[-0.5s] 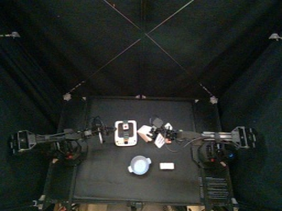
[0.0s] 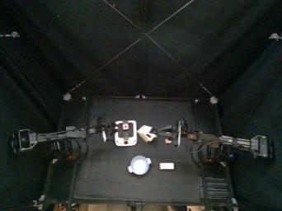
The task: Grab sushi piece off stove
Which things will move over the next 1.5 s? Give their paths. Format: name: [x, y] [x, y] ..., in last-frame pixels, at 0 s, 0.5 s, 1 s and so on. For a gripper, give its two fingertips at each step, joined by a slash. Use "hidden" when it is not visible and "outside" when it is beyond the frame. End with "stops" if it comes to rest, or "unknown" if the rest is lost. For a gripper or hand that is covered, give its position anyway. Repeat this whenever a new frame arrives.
left gripper: [119, 131]/[118, 128] [122, 133]/[124, 129] [124, 129]/[127, 125] [125, 129]/[128, 124]
right gripper: [156, 130]/[156, 133] [162, 129]/[161, 133] [164, 130]/[164, 135] [164, 130]/[164, 135]

